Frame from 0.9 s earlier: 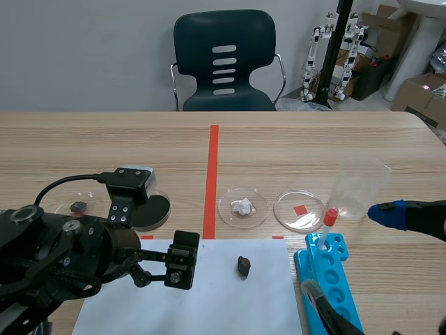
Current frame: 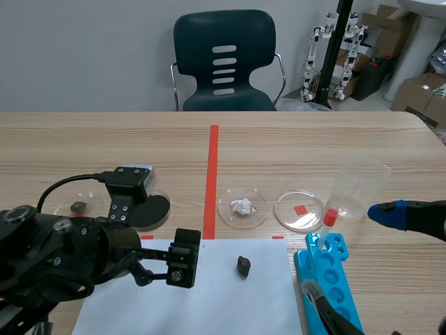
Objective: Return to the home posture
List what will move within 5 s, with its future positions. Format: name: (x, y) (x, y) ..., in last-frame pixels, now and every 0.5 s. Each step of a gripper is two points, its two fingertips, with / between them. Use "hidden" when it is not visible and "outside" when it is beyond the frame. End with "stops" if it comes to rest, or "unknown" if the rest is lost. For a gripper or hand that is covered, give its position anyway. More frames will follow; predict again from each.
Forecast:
robot's left gripper: (129, 244)/(187, 250) (92, 255)/(149, 270) (13, 235)/(77, 258) outside/(68, 262) (7, 221)/(78, 262) (8, 215)/(78, 256) stops

